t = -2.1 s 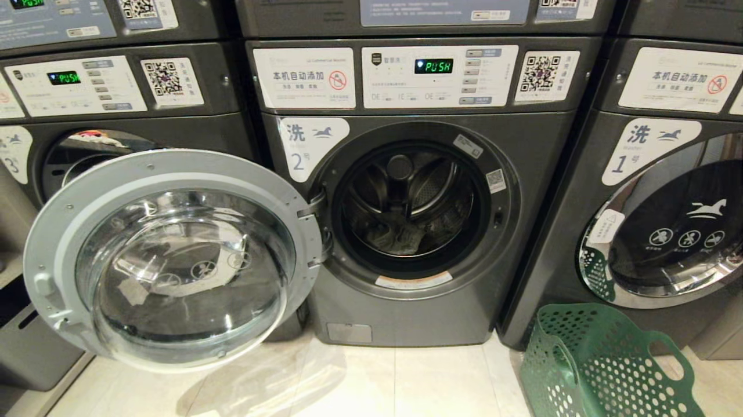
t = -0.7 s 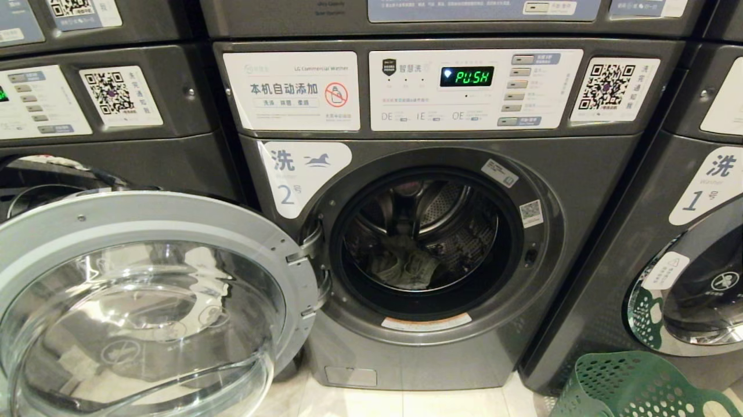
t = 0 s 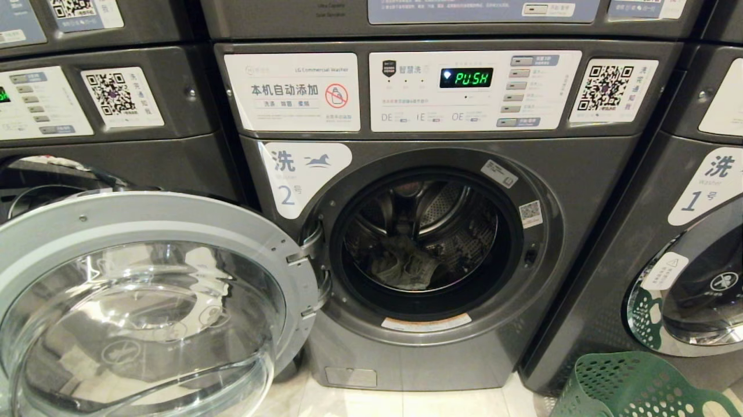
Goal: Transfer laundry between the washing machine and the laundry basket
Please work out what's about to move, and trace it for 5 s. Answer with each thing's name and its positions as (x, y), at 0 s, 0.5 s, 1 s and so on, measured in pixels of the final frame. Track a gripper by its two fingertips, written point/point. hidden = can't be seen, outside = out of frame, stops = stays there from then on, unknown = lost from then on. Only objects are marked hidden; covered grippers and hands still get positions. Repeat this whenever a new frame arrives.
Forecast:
gray-green denim garment: (405, 264) (405, 264) (406, 259) (406, 251) (416, 250) (455, 253) (498, 264) (539, 273) stops
round glass washer door: (139, 322) (139, 322) (133, 320) (121, 317) (132, 310) (182, 287) (245, 271) (304, 257) stops
robot's right gripper: outside outside outside outside outside outside outside outside outside (634, 371)/(637, 370) (559, 319)/(588, 317)

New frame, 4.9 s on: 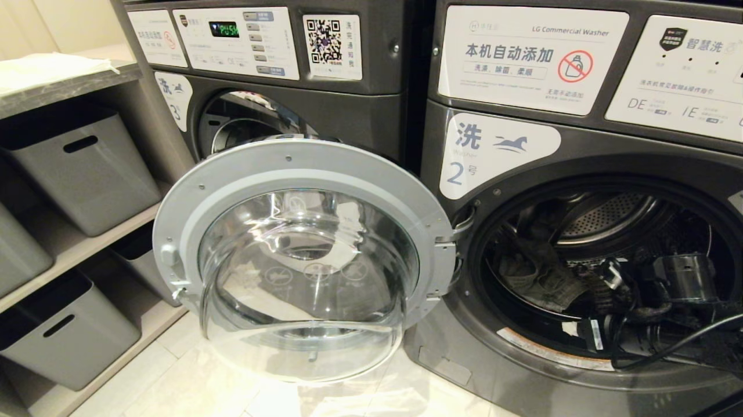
gray-green denim garment: (539, 273) (539, 273) (539, 273) (539, 273) (539, 273) (539, 273) (539, 273) (536, 275) (535, 279) (545, 298) (561, 312)
robot's right gripper: (564, 323)/(590, 321) (534, 310)/(574, 316) (519, 287)/(562, 300) (511, 274)/(553, 288) (506, 262)/(546, 275) (513, 267)/(554, 281) (524, 273)/(549, 282) (536, 281)/(538, 282) (538, 292)/(541, 293) (538, 321)/(541, 322) (590, 329)/(594, 330)

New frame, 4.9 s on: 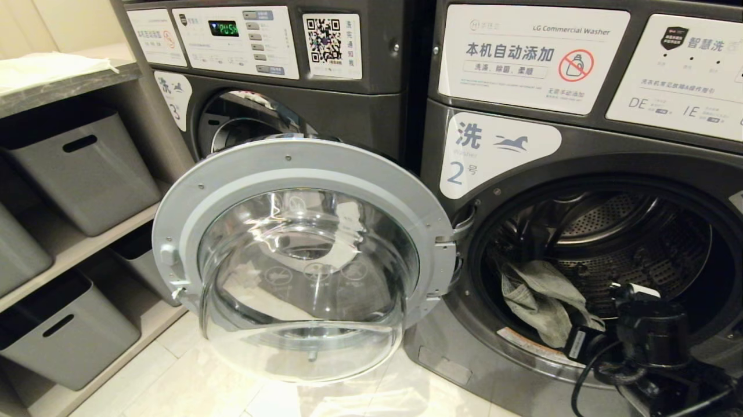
gray-green denim garment: (555, 308) (597, 338) (639, 368) (676, 366) (696, 381) (701, 381) (703, 385) (698, 384) (693, 381) (702, 386) (715, 392)
round glass washer door: (304, 257) (304, 257) (304, 257) (304, 257) (304, 257) (304, 257) (304, 257) (300, 258) (250, 272) (135, 310) (67, 352)
robot's right gripper: (580, 327)/(584, 328) (655, 326)/(659, 327) outside outside outside stops

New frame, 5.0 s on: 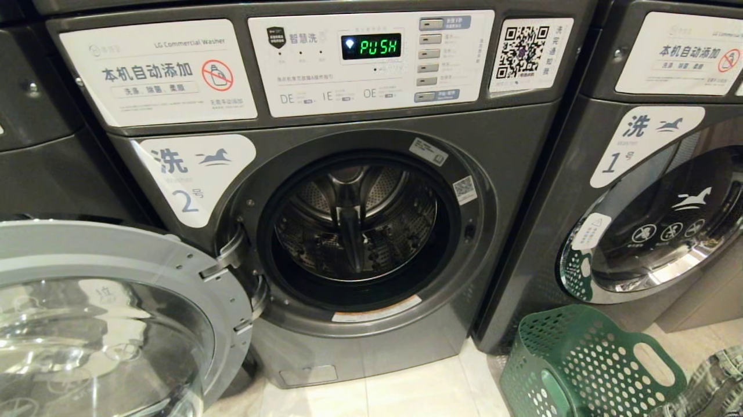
gray-green denim garment: (715, 392) (701, 383) (686, 374) (676, 371) (634, 377) (580, 388) (562, 396) stops
robot's right gripper: outside outside outside outside outside (725, 289)/outside (727, 295)/outside outside outside outside outside

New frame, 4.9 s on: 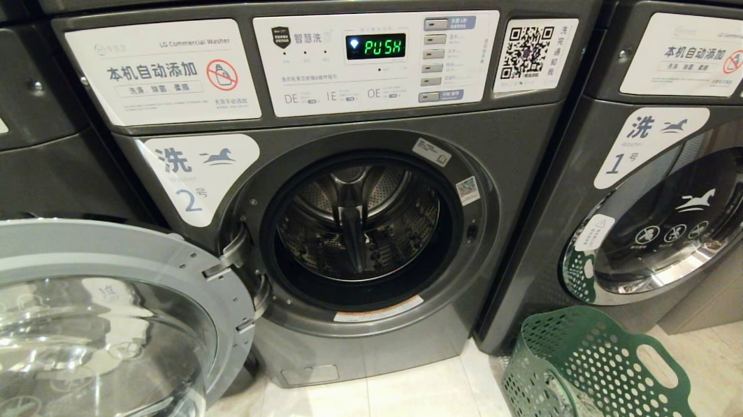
gray-green denim garment: (560, 397) (560, 397) (560, 397) (560, 397) (559, 397) (557, 398) (555, 402) (555, 402) (553, 384) (551, 374) (551, 374)
round glass washer door: (70, 350) (70, 350) (70, 350) (70, 350) (71, 350) (75, 350) (81, 351) (87, 345) (115, 310) (130, 292) (130, 292)

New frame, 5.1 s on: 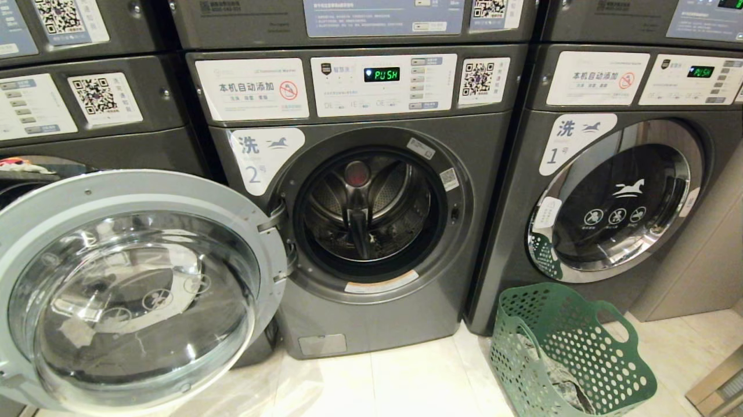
round glass washer door: (130, 292) (130, 292) (130, 292) (130, 292) (128, 294) (128, 309) (158, 325) (236, 326) (316, 310) (360, 283) (375, 261)
robot's left gripper: outside (14, 89)/(17, 88) (28, 145)/(30, 144) (21, 166)/(23, 166) (34, 196)/(36, 196) (30, 216)/(32, 216) (33, 252)/(35, 251) (95, 323)/(97, 323) (162, 272)/(163, 273) (195, 244)/(197, 244) (89, 226)/(91, 226)
robot's right gripper: outside outside outside outside outside outside outside outside outside outside (672, 315)/(674, 315)

